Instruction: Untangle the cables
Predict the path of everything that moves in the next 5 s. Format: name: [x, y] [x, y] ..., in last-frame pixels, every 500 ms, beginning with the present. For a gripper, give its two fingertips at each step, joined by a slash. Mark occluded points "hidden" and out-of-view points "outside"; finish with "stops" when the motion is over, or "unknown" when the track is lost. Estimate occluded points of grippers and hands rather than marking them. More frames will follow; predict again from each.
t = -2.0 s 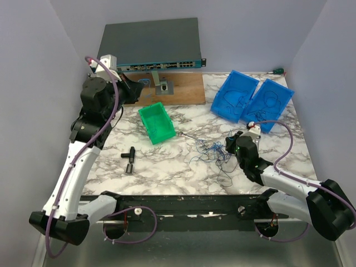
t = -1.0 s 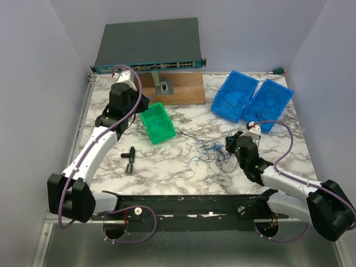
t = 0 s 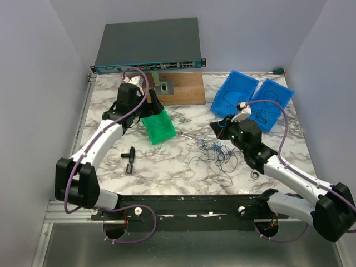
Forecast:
thin blue cable: [217, 142] [213, 133] [213, 132] [211, 141] [202, 136] [188, 136] [153, 130] [123, 127] [121, 132] [145, 131] [153, 123]
thin blue cable: [211, 154] [211, 154] [211, 154] [211, 153] [202, 151] [198, 148] [208, 145] [216, 144] [219, 144] stops
thin black cable: [224, 164] [224, 164] [224, 164] [224, 164] [217, 163] [211, 158] [221, 154] [229, 151] [233, 154] stops
thin black cable: [219, 154] [220, 153] [220, 153] [220, 153] [209, 152] [203, 145] [214, 142] [224, 139] [227, 141] stops
robot's left gripper: [147, 110]/[163, 107] [172, 120]/[186, 127] [201, 123]/[209, 131] [201, 118]/[201, 118] [194, 117]/[194, 117] [188, 123]/[188, 123] [154, 114]/[154, 114] [109, 116]/[109, 116] [115, 117]/[115, 117] [140, 117]/[140, 117] [149, 114]/[149, 114]
robot's right gripper: [212, 123]/[212, 123] [204, 111]/[204, 111] [204, 110]/[204, 110] [209, 125]/[223, 125] [206, 148]/[220, 148] [203, 147]/[214, 147] [219, 144]/[221, 145] [231, 142]/[233, 143] [227, 138]/[240, 145] [217, 140]/[231, 143] [216, 140]/[230, 143]

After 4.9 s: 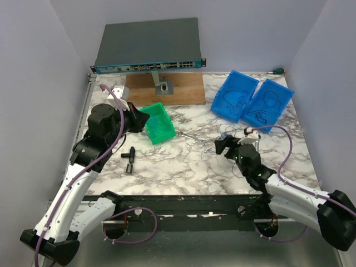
thin blue cable: [219, 144] [219, 144] [219, 144] [219, 144] [219, 144] [219, 144] [219, 144] [219, 144] [219, 146] [205, 147] [199, 154]
thin black cable: [233, 154] [233, 154] [233, 154] [233, 154] [233, 154] [233, 154] [233, 154] [233, 154] [234, 157] [220, 159] [213, 162]
thin black cable: [228, 140] [228, 140] [228, 140] [228, 140] [228, 140] [228, 140] [228, 140] [228, 140] [227, 145] [210, 146] [200, 156]
robot's left gripper: [149, 114]/[149, 114] [151, 110]/[151, 110] [153, 96]/[153, 96] [151, 96]/[151, 96] [157, 117]/[157, 117] [149, 115]/[164, 114] [158, 126]/[175, 129] [191, 133]/[203, 140] [194, 136]/[206, 144] [189, 135]/[201, 145] [190, 137]/[200, 146]
robot's right gripper: [216, 141]/[230, 143] [216, 141]/[231, 143] [216, 140]/[230, 142] [217, 141]/[230, 142] [217, 141]/[231, 143] [217, 143]/[231, 146] [213, 145]/[225, 146] [223, 138]/[234, 142] [221, 138]/[229, 141] [208, 140]/[208, 140] [205, 146]/[219, 147]

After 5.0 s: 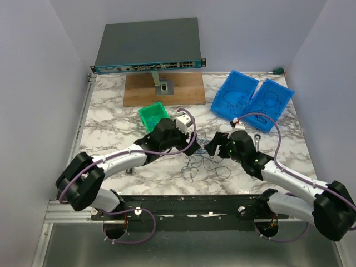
thin blue cable: [199, 154] [200, 153] [200, 152] [206, 138] [196, 140] [194, 151] [192, 150] [191, 143] [197, 137] [235, 154] [218, 149]
thin black cable: [213, 162] [213, 162] [213, 161] [208, 136] [199, 125] [196, 136] [198, 136] [203, 130] [214, 128] [231, 134] [221, 133]
thin black cable: [200, 156] [200, 156] [200, 155] [205, 142] [196, 144] [195, 154] [193, 152] [193, 145] [197, 137] [232, 154] [218, 151]
robot's left gripper: [190, 137]/[200, 146] [192, 141]/[201, 148] [190, 140]/[199, 146] [186, 137]/[194, 144] [182, 135]/[192, 145] [188, 136]/[196, 147] [187, 133]/[187, 133] [180, 131]/[180, 131] [163, 124]/[168, 124] [158, 129]/[168, 130] [162, 129]/[176, 136]
robot's right gripper: [206, 146]/[219, 147] [213, 148]/[225, 150] [221, 145]/[221, 145] [210, 111]/[211, 111] [204, 112]/[204, 112] [196, 127]/[196, 127] [212, 121]/[212, 121] [238, 121]/[238, 121] [261, 108]/[261, 108] [248, 107]/[248, 107] [231, 95]/[231, 95]

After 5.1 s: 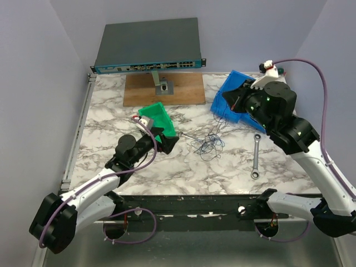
thin blue cable: [209, 146] [202, 150] [195, 146] [187, 137] [179, 129] [179, 129] [182, 132] [184, 135] [184, 139] [184, 144] [183, 149]
thin black cable: [216, 132] [203, 126] [209, 119] [225, 113] [241, 106] [239, 102] [237, 103] stops
thin black cable: [210, 148] [204, 152] [197, 149] [188, 142] [179, 135] [179, 135] [182, 137] [185, 139] [185, 143] [184, 148] [182, 153]
robot's left gripper: [165, 128]/[179, 137] [181, 131]/[192, 143] [196, 132]/[204, 140] [186, 137]/[186, 137] [171, 134]/[171, 134] [179, 136]/[179, 136] [181, 136]/[181, 136] [182, 138]/[182, 138] [182, 138]/[182, 138] [181, 141]/[181, 141] [181, 153]/[181, 153]
robot's right gripper: [224, 93]/[224, 93] [200, 97]/[200, 97] [200, 75]/[200, 75] [270, 21]/[270, 21] [260, 63]/[260, 63] [241, 60]/[241, 60] [249, 53]/[250, 53] [245, 66]/[247, 67] [222, 91]/[239, 95] [207, 125]/[219, 124] [195, 150]/[205, 145]

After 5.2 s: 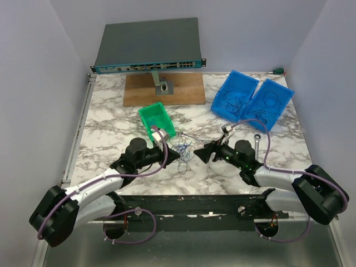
thin blue cable: [183, 150] [182, 151] [183, 152] [185, 155] [188, 158] [189, 161] stops
thin black cable: [182, 155] [181, 156] [181, 157] [183, 160] [186, 163] stops
robot's left gripper: [180, 154]/[180, 154] [180, 156]/[180, 156] [180, 157]/[180, 157] [184, 160]/[184, 160] [187, 162]/[187, 163] [176, 150]/[184, 159] [171, 149]/[181, 158] [171, 151]/[181, 158] [173, 152]/[182, 158] [171, 150]/[180, 158] [174, 151]/[182, 162]
robot's right gripper: [194, 151]/[203, 145] [187, 159]/[195, 149] [186, 161]/[193, 152] [188, 153]/[196, 145] [193, 148]/[193, 148] [196, 146]/[196, 146] [199, 144]/[199, 144] [192, 151]/[203, 146] [194, 150]/[196, 149] [194, 151]/[201, 148] [192, 159]/[199, 155]

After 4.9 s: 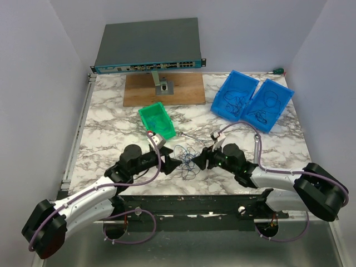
thin blue cable: [189, 161] [189, 161] [189, 160] [200, 150] [211, 149] [220, 152] [212, 153] [206, 155] [202, 156] [198, 158] [201, 154]
thin black cable: [187, 164] [187, 162] [186, 163] [185, 152] [173, 151] [157, 154] [159, 156] [161, 157] [165, 159] [173, 161] [179, 150]
robot's left gripper: [174, 151]/[182, 161] [179, 155]/[186, 167] [182, 157]/[182, 157] [161, 143]/[161, 143] [127, 140]/[127, 140] [116, 140]/[116, 140] [144, 134]/[144, 134] [151, 138]/[151, 138] [152, 131]/[152, 131] [174, 137]/[174, 137] [164, 128]/[164, 128]
robot's right gripper: [192, 159]/[199, 155] [194, 156]/[195, 155] [198, 150]/[198, 150] [223, 141]/[223, 141] [251, 141]/[251, 142] [255, 146]/[255, 146] [229, 145]/[240, 148] [206, 148]/[223, 145] [182, 159]/[192, 149] [172, 165]/[177, 152] [181, 161]/[185, 157]

